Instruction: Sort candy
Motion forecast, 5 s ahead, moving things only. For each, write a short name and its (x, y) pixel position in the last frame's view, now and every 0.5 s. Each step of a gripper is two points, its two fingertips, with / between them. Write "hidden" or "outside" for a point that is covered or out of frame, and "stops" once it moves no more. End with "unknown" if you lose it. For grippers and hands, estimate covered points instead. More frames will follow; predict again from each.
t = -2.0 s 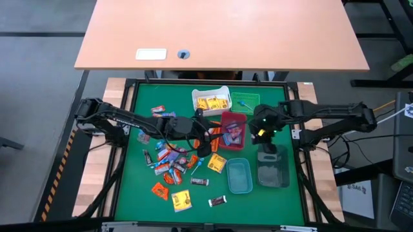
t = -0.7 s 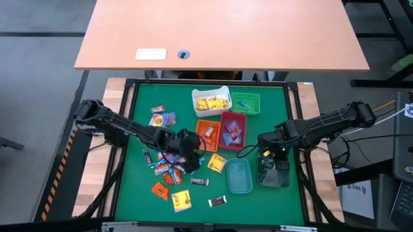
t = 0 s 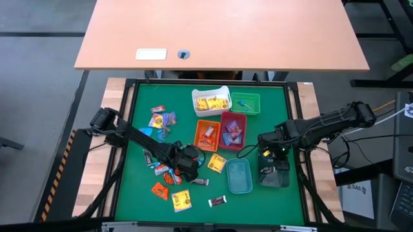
orange candy packet: (193, 161) (193, 161) (195, 159) (200, 156) (208, 157) (212, 157) (213, 159) (213, 157) (212, 155) hidden hidden
robot's left gripper: (189, 158)/(192, 164) (189, 161)/(192, 166) (191, 161)/(192, 163) (196, 159)/(197, 161) (207, 161)/(207, 163) (210, 161)/(211, 163) (211, 161)/(212, 163) (210, 160)/(211, 163) (202, 164)/(203, 170) (192, 161)/(194, 167) (181, 149)/(181, 155)
robot's right gripper: (276, 165)/(275, 158) (276, 165)/(275, 157) (271, 163)/(270, 156) (256, 155)/(255, 147) (228, 159)/(225, 150) (218, 162)/(213, 154) (216, 160)/(214, 156) (215, 158)/(215, 158) (214, 148)/(214, 148) (211, 135)/(211, 135) (211, 137)/(210, 132)

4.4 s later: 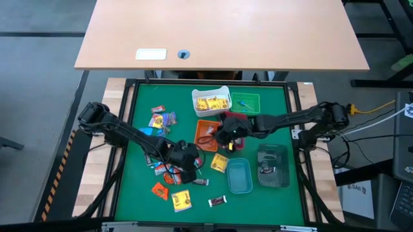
pink-red wrapped candy: hidden hidden hidden hidden hidden hidden (223, 159) (235, 164) (240, 171) (234, 175) (234, 175)
robot's left gripper: (194, 162)/(196, 168) (180, 150)/(181, 156) (182, 147)/(181, 153) (183, 148)/(183, 154) (184, 150)/(184, 152) (188, 159)/(188, 161) (227, 158)/(228, 161) (236, 163)/(236, 166) (235, 161)/(236, 169) (228, 160)/(228, 169) (218, 160)/(218, 168)
robot's right gripper: (211, 136)/(211, 136) (211, 137)/(210, 133) (212, 139)/(210, 132) (214, 139)/(212, 132) (234, 140)/(232, 133) (249, 138)/(248, 130) stops

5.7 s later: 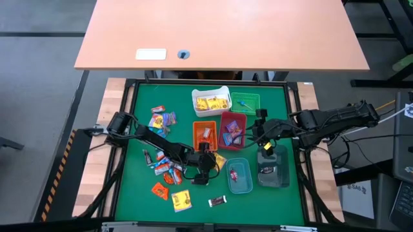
yellow candy packet: (218, 162) (218, 161) (221, 146) (213, 114) (208, 98) (207, 102) stops
robot's left gripper: (214, 164)/(214, 167) (215, 168)/(215, 168) (217, 148)/(217, 148) (211, 110)/(211, 110) (206, 96)/(206, 97) (205, 94)/(207, 99) (190, 91)/(193, 96) (172, 101)/(175, 105) (173, 113)/(175, 117) (172, 119)/(174, 122) (173, 121)/(173, 121)

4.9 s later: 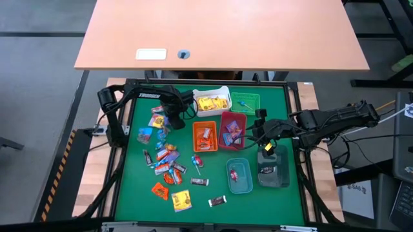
purple candy packet: (169, 119) (170, 118) hidden (214, 113) (216, 113) (219, 116) (219, 117) (220, 119) (232, 126) (231, 128) (230, 130)
robot's left gripper: (173, 120)/(173, 121) (173, 119)/(173, 119) (180, 123)/(180, 123) (214, 115)/(214, 115) (219, 112)/(219, 112) (220, 116)/(220, 116) (220, 117)/(220, 117) (219, 117)/(219, 118) (214, 116)/(215, 121) (201, 122)/(202, 126) (177, 123)/(180, 129)
robot's right gripper: (247, 138)/(246, 130) (247, 138)/(246, 130) (238, 136)/(237, 128) (226, 128)/(227, 119) (220, 119)/(223, 111) (218, 121)/(221, 113) (219, 118)/(220, 115) (221, 119)/(221, 118) (233, 128)/(233, 127) (233, 130)/(233, 127) (233, 133)/(233, 124)

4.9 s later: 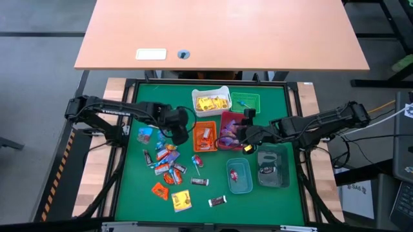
blue candy packet: (162, 133) hidden hidden hidden hidden hidden (215, 121) (216, 122) (216, 123) (220, 125) (228, 129)
robot's left gripper: (181, 124)/(183, 130) (168, 130)/(171, 136) (162, 131)/(165, 136) (168, 133)/(168, 133) (196, 125)/(196, 125) (215, 121)/(215, 121) (217, 123)/(217, 123) (217, 126)/(217, 126) (217, 126)/(217, 126) (215, 123)/(216, 128) (214, 126)/(214, 131)
robot's right gripper: (233, 133)/(233, 125) (233, 133)/(233, 124) (233, 133)/(233, 124) (233, 133)/(233, 124) (228, 132)/(229, 123) (220, 129)/(222, 119) (218, 125)/(220, 116) (216, 129)/(217, 121) (217, 126)/(217, 125) (221, 126)/(221, 125) (232, 130)/(232, 129)

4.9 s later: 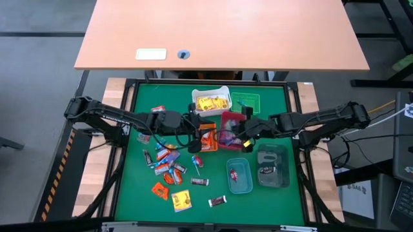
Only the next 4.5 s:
blue candy packet: (228, 128) (228, 133) stops
round orange wrapped candy: (170, 147) (170, 147) hidden hidden hidden hidden (220, 156) (237, 166) hidden (243, 169)
robot's left gripper: (215, 124)/(215, 129) (202, 136)/(203, 142) (177, 143)/(178, 150) (170, 145)/(171, 152) (171, 143)/(172, 148) (194, 145)/(195, 149) (221, 156)/(221, 160) (242, 168)/(242, 172) (240, 160)/(241, 169) (223, 155)/(225, 164)
robot's right gripper: (231, 129)/(231, 128) (232, 131)/(232, 127) (232, 133)/(232, 126) (232, 133)/(232, 126) (232, 133)/(232, 126) (232, 132)/(232, 125) (230, 125)/(231, 118) (229, 120)/(230, 112) (230, 120)/(231, 112) (230, 131)/(230, 123)

